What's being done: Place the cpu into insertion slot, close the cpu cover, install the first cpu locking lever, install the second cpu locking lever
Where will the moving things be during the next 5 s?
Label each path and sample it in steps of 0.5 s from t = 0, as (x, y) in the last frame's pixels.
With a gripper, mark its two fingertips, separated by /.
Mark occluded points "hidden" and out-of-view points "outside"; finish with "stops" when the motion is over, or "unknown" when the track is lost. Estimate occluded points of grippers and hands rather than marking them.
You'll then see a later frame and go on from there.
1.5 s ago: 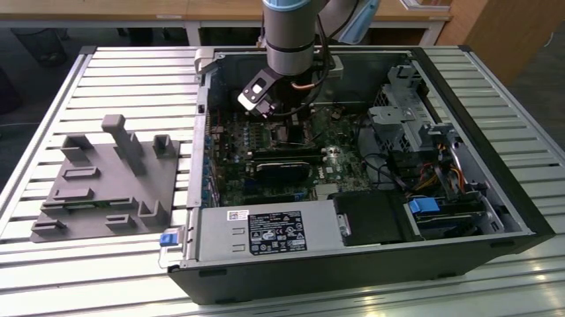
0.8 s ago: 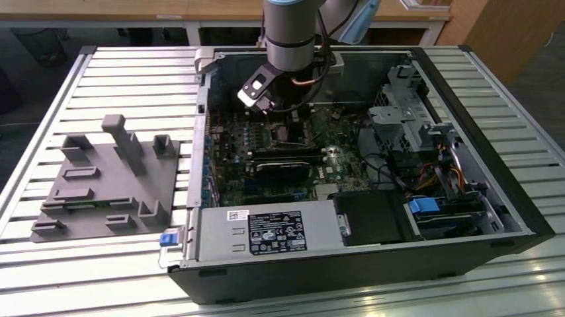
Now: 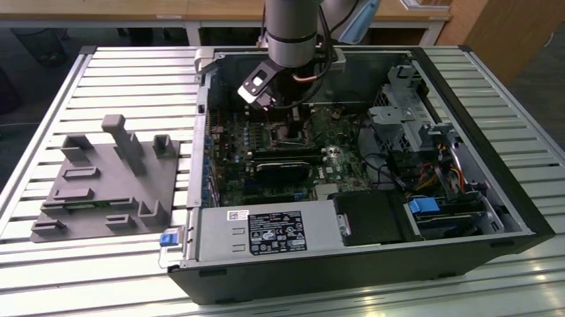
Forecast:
gripper: (298, 153)/(295, 141) (297, 149)/(296, 144) (297, 146)/(297, 145) (297, 145)/(297, 144) (297, 145)/(297, 144) (297, 144)/(297, 143) stops

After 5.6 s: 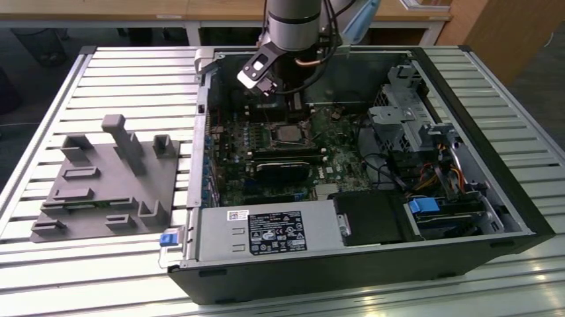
gripper: (297, 139)/(297, 138) (297, 137)/(297, 136) (298, 138)/(297, 137) (298, 138)/(298, 137) (299, 138)/(299, 137) (299, 136)/(299, 135) (304, 135)/(303, 135) (307, 134)/(307, 134) (308, 130)/(308, 129) stops

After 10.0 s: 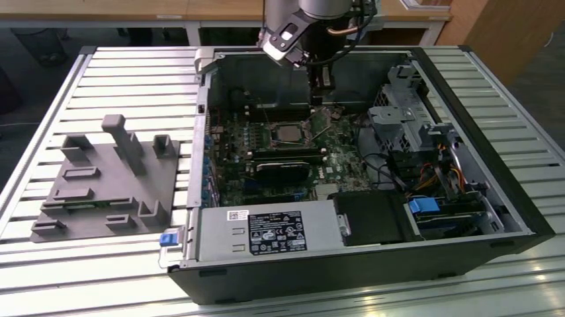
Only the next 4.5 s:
gripper: (319, 120)/(319, 119) (321, 122)/(320, 121) (322, 123)/(322, 122) (325, 123)/(325, 122) (327, 124)/(327, 124) (331, 125)/(331, 124) (333, 125)/(333, 124) (336, 125)/(336, 124) stops

